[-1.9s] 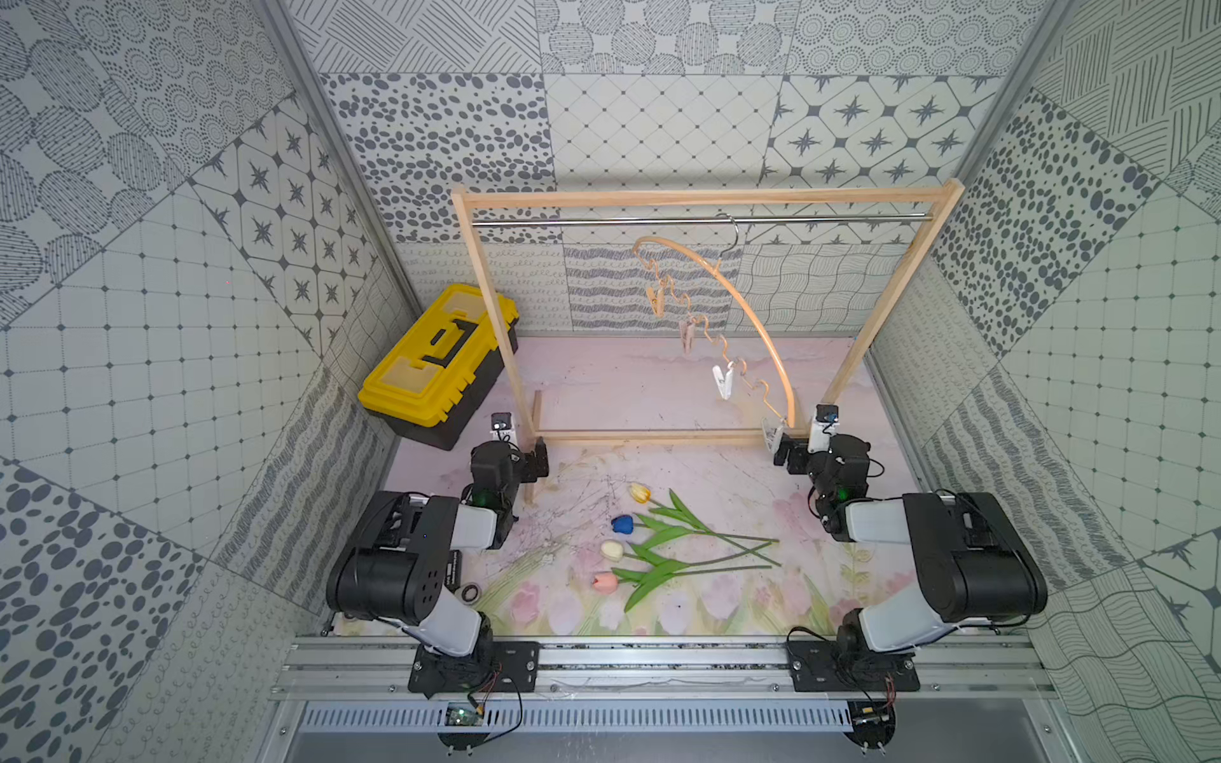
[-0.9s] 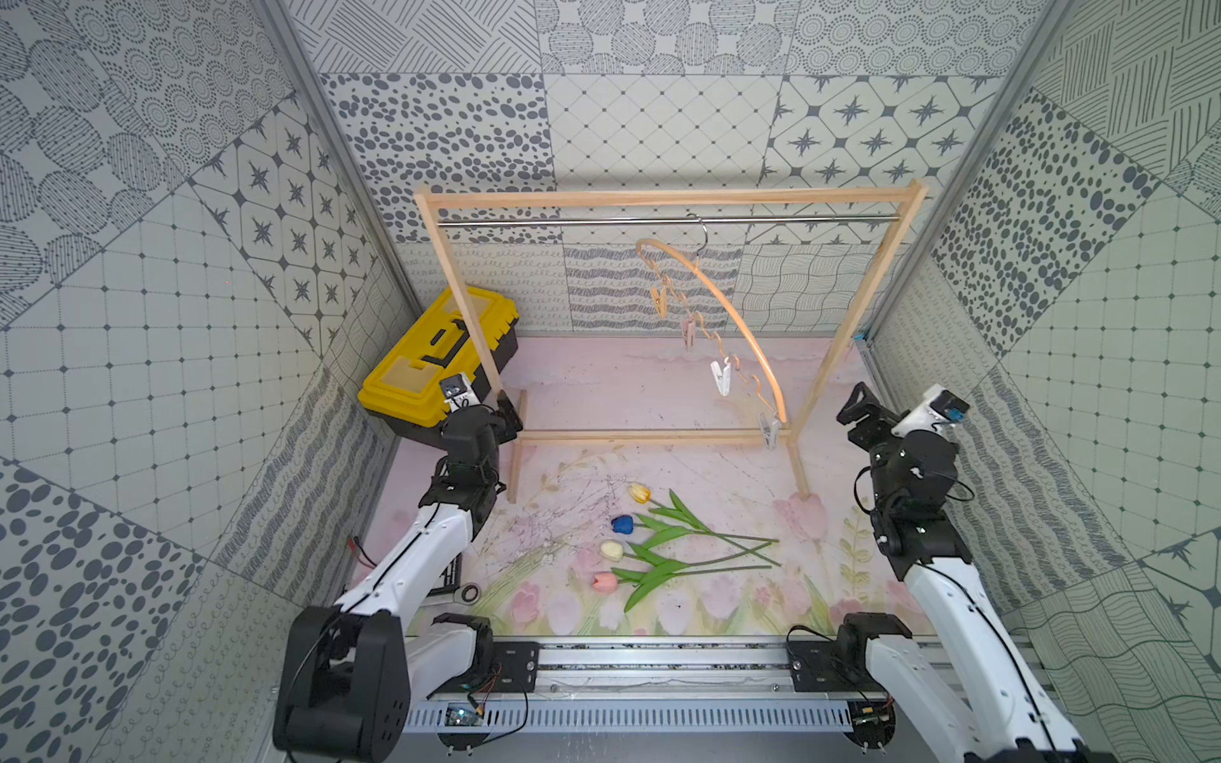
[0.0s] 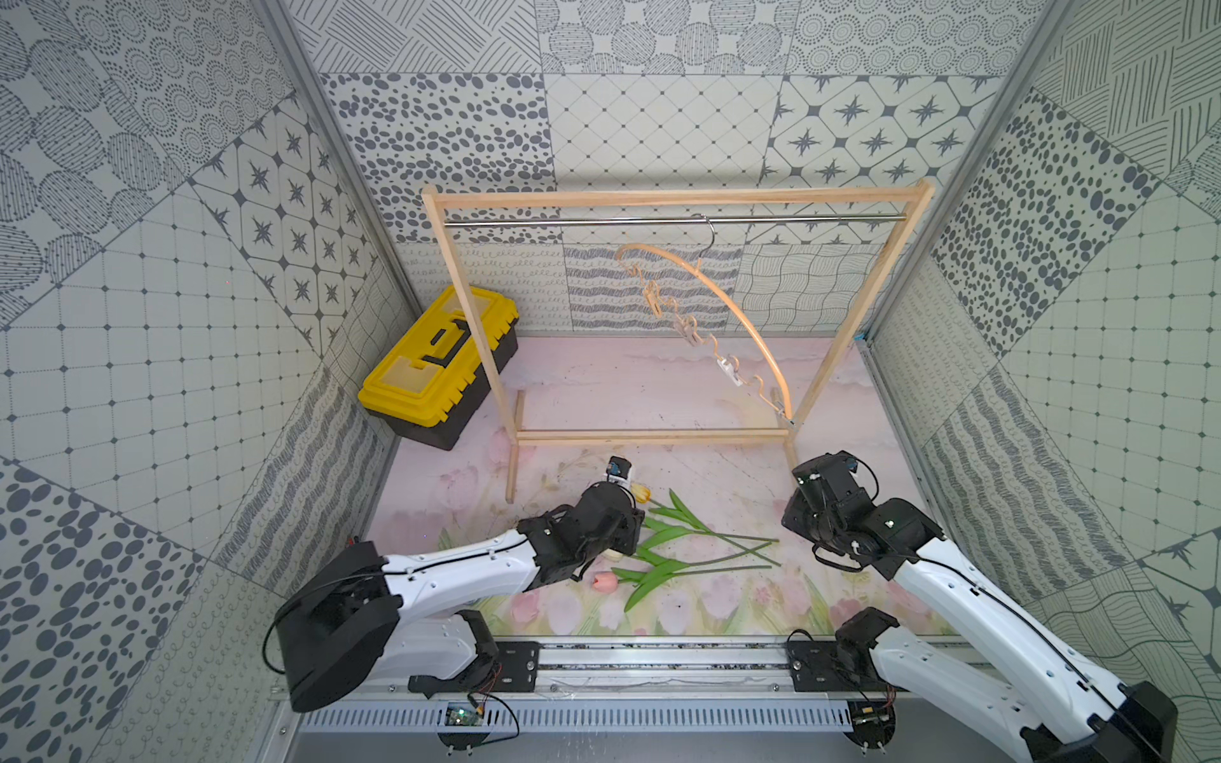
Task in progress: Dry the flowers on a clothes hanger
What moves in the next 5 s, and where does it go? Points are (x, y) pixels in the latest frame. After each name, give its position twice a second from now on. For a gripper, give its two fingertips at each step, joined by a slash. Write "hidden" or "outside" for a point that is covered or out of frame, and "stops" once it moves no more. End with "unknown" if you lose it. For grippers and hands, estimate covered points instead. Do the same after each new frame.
robot's left gripper: (625, 508)/(641, 513) (707, 524)/(716, 533) (724, 542)/(728, 548) (703, 560)/(705, 565) (704, 560)/(704, 561) (709, 536)/(710, 537) (696, 504)/(697, 505) (687, 488)/(695, 492) (676, 506)/(679, 507) (666, 503)/(669, 504) (659, 497)/(663, 498)
robot's right gripper: (789, 507)/(809, 518) (785, 513)/(806, 524) (786, 512)/(808, 525) (787, 513)/(809, 526) (787, 514)/(810, 527) (784, 508)/(804, 521) (740, 490)/(757, 495) (729, 529)/(751, 542) (700, 525)/(718, 538) (705, 538)/(718, 549) (705, 539)/(707, 541)

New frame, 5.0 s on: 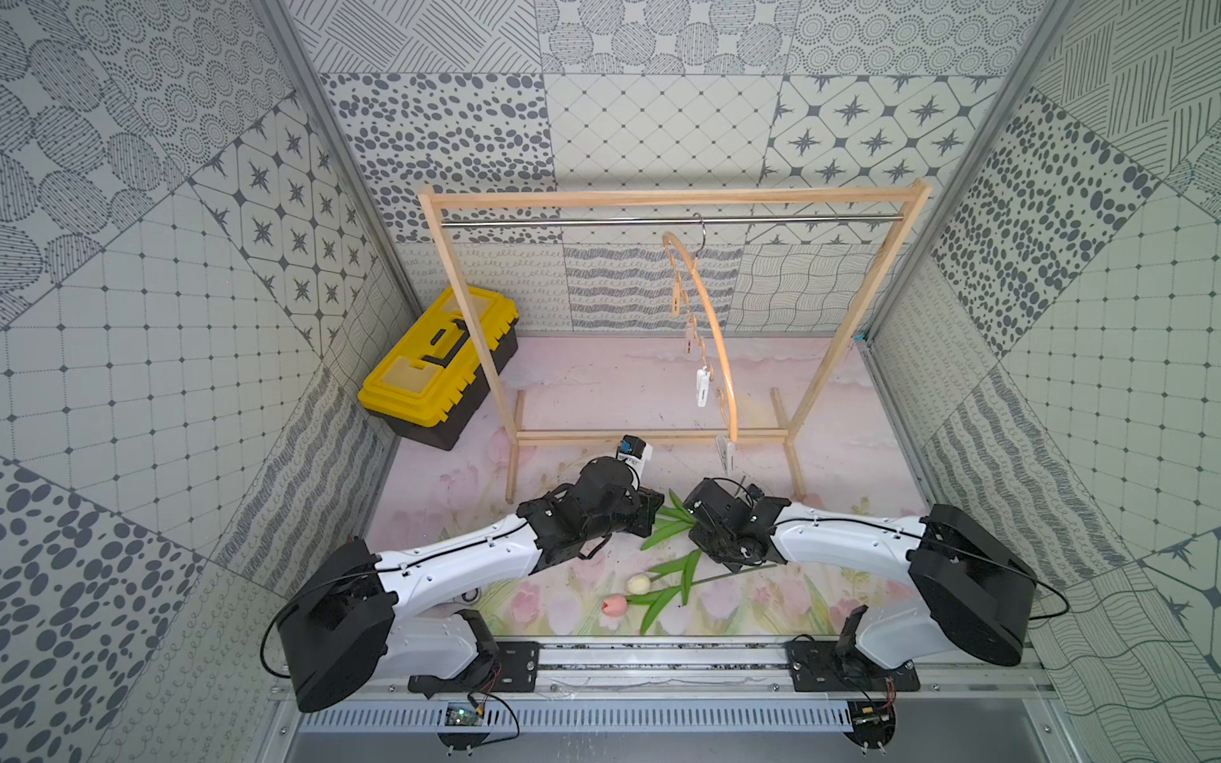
white tulip: (689, 555) (708, 522) (721, 484) (714, 416) (700, 373) (700, 358) (703, 353) (694, 358) (693, 362) stops
curved peach clothes hanger with clips: (704, 330) (694, 331) (685, 332) (686, 332) (680, 331) (680, 330) (686, 332) (698, 332) stops
robot's left gripper: (659, 497)/(663, 498) (627, 460)/(654, 464) (613, 369)/(646, 367) (645, 320)/(670, 323) (648, 301)/(672, 307) (654, 299)/(677, 308) (663, 297)/(683, 306) (667, 292)/(686, 302) (672, 292)/(683, 300) (675, 293)/(681, 297) (678, 294)/(691, 303)
robot's right gripper: (705, 539)/(707, 541) (713, 510)/(715, 512) (754, 456)/(756, 456) (720, 401)/(722, 401) (699, 347)/(701, 347) (703, 335)/(705, 335) (699, 331)/(701, 331) (686, 334)/(688, 334) (683, 342)/(685, 341) stops

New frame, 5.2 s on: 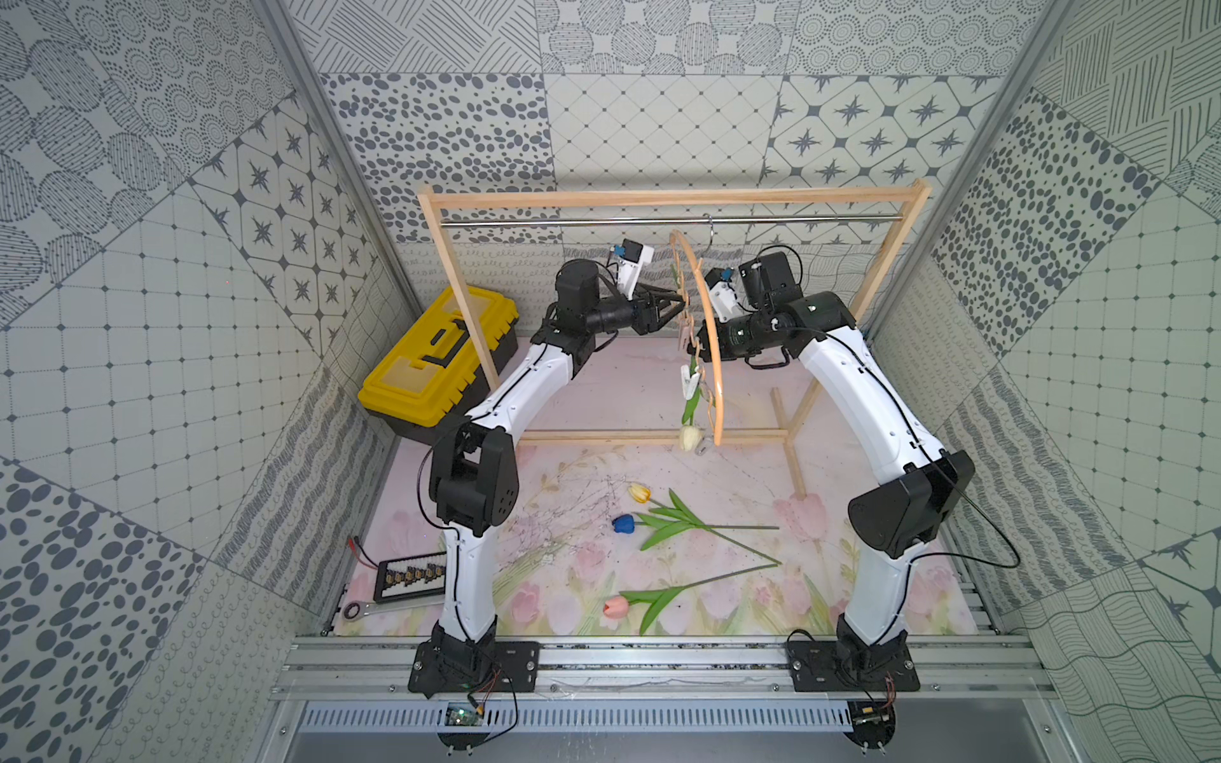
white tulip: (694, 374) (694, 377) (694, 387) (679, 384) (695, 378) (693, 377) (683, 376) (679, 376) (680, 378) (676, 372) (668, 360)
curved peach clothes hanger with clips: (700, 332) (702, 335) (714, 340) (708, 341) (708, 339) (714, 340) (720, 341) (729, 341) (735, 341) stops
robot's left gripper: (680, 296)/(689, 302) (683, 297)/(688, 300) (689, 307)/(694, 308) (691, 306)/(697, 307) (690, 304)/(695, 304) (691, 310)/(696, 310) (691, 308)/(696, 307) (691, 309)/(696, 308) (691, 310)/(696, 310) (686, 315)/(700, 317) (666, 328)/(690, 333)
robot's right gripper: (687, 349)/(690, 349) (697, 348)/(699, 348) (695, 372)/(697, 373) (675, 356)/(677, 356) (705, 354)/(706, 354) (699, 356)/(700, 356) (690, 353)/(691, 353) (683, 351)/(684, 352) (683, 356)/(685, 356) (682, 358)/(683, 358) (708, 372)/(725, 377)

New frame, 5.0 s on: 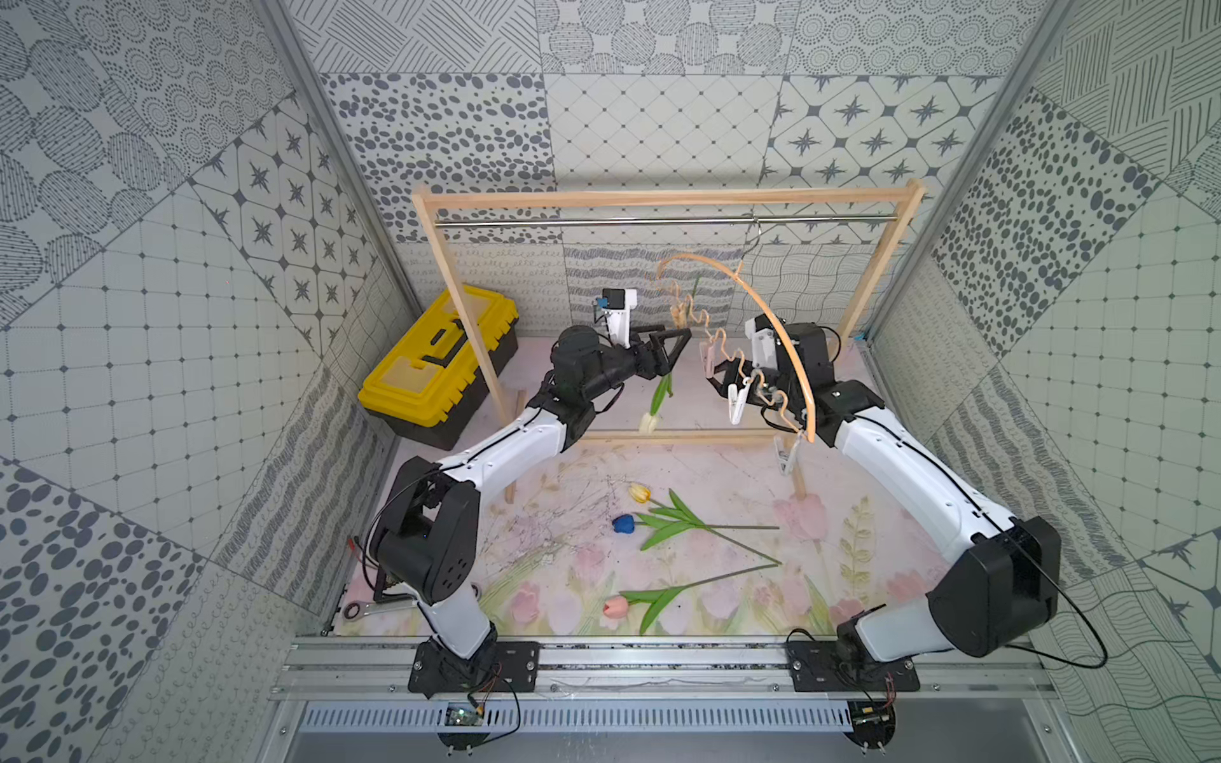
white tulip: (668, 361) (748, 319) (731, 357) (790, 330) (759, 343) (723, 341) (699, 349) (707, 324) (683, 343) (678, 340) (671, 345)
blue tulip: (683, 526) (683, 526) (683, 526) (683, 526) (681, 522) (679, 516) (684, 520) (694, 533) (702, 532) (703, 532) (717, 529)
curved peach clothes hanger with clips: (742, 343) (744, 326) (721, 336) (740, 305) (733, 328) (732, 336) (745, 342) (749, 331) stops
robot's left gripper: (666, 328)/(690, 333) (641, 419)/(663, 427) (693, 524)/(703, 539) (727, 520)/(733, 538) (727, 511)/(728, 515) (731, 479)/(732, 481) (714, 468)/(716, 469) (702, 479)/(704, 478) (702, 471)/(704, 470) (702, 466)/(704, 465) (687, 436)/(719, 437)
robot's right gripper: (708, 373)/(726, 377) (778, 432)/(800, 441) (798, 462)/(819, 474) (795, 465)/(812, 476) (796, 464)/(811, 473) (780, 457)/(791, 465) (756, 465)/(764, 469) (718, 502)/(727, 506) (696, 497)/(705, 501) (693, 493)/(694, 493) (719, 494)/(721, 495)

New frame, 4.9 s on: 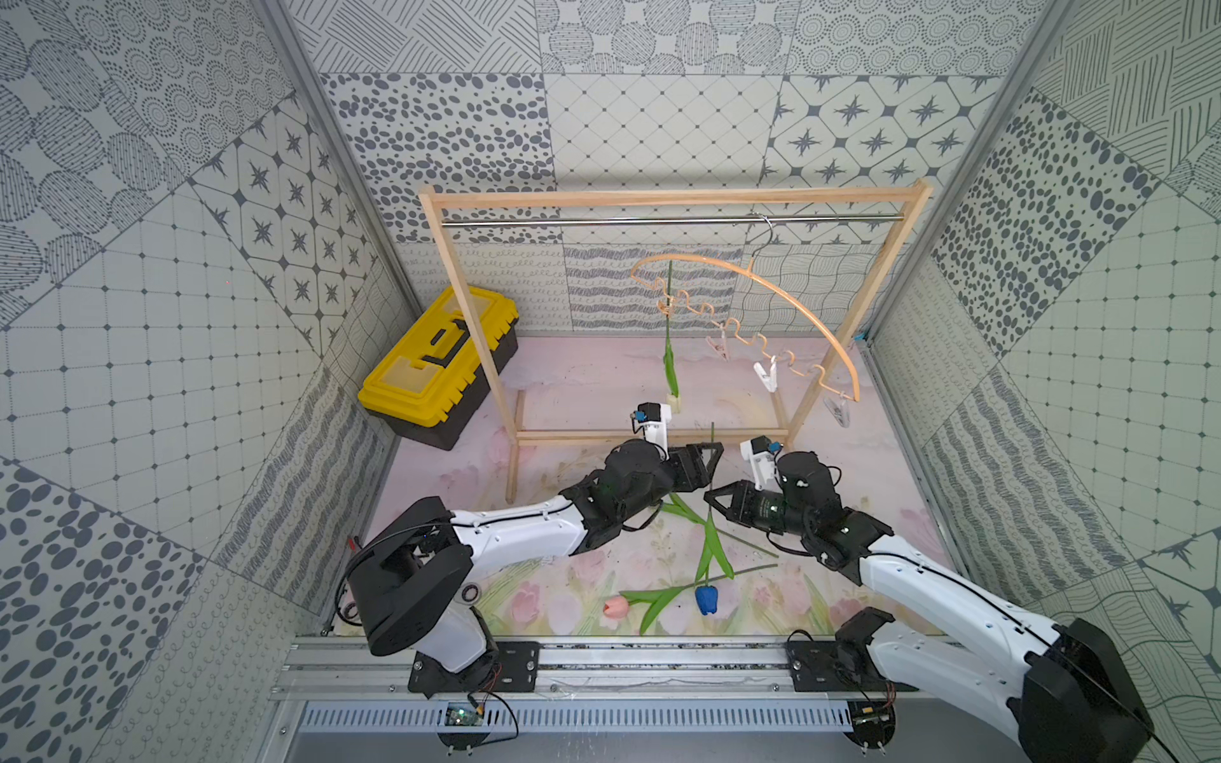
blue tulip: (712, 534) (737, 507) (738, 503) (738, 502) (738, 499) (734, 472) (729, 424) stops
robot's left gripper: (693, 450)/(721, 447) (697, 368)/(733, 380) (729, 337)/(757, 353) (731, 335)/(755, 350) (728, 328)/(750, 340) (732, 330)/(744, 335) (734, 331)/(745, 336) (734, 335)/(743, 339) (734, 337)/(742, 341) (733, 339)/(741, 343) (724, 344)/(741, 353)
robot's right gripper: (706, 495)/(707, 496) (736, 475)/(738, 476) (735, 464)/(736, 465) (736, 466)/(737, 467) (736, 467)/(737, 468) (729, 438)/(731, 438) (730, 391)/(731, 392) stops

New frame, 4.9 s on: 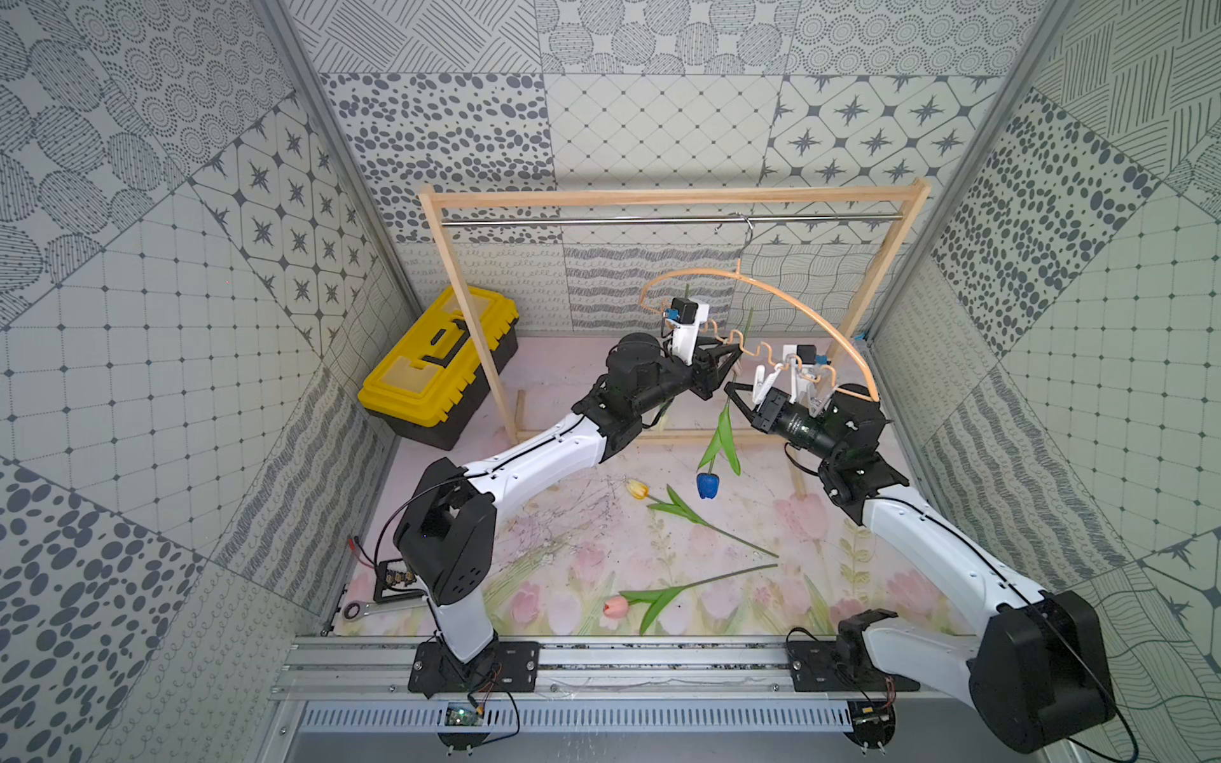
white tulip: (677, 357) (677, 355) (658, 343) (670, 347) (674, 333) (668, 351) (680, 335) (672, 345) (693, 336) (679, 338) (704, 343)
blue tulip: (725, 420) (725, 416) (702, 345) (694, 389) (698, 370) (701, 375) (699, 376) (700, 377) (698, 380) (696, 376) (708, 380)
pink tulip: (677, 593) (677, 593) (677, 593) (677, 593) (677, 593) (677, 593) (679, 590) (669, 547) (679, 532) (689, 523) (683, 509)
curved peach clothes hanger with clips: (763, 336) (759, 334) (740, 328) (740, 330) (735, 327) (736, 332) (735, 329) (731, 335) stops
robot's left gripper: (727, 341)/(741, 349) (714, 347)/(742, 362) (676, 376)/(710, 392) (686, 478)/(702, 497) (692, 566)/(698, 582) (702, 580)/(704, 589) (714, 580)/(715, 581) (696, 516)/(697, 516) (687, 486)/(687, 486) (693, 470)/(694, 469) (697, 470)/(698, 470)
robot's right gripper: (727, 386)/(727, 387) (727, 383)/(729, 383) (736, 413)/(749, 418) (781, 474)/(800, 486) (795, 486)/(815, 499) (797, 485)/(812, 496) (800, 485)/(812, 494) (787, 463)/(796, 469) (708, 501)/(715, 499) (692, 496)/(698, 495) (690, 489)/(695, 488)

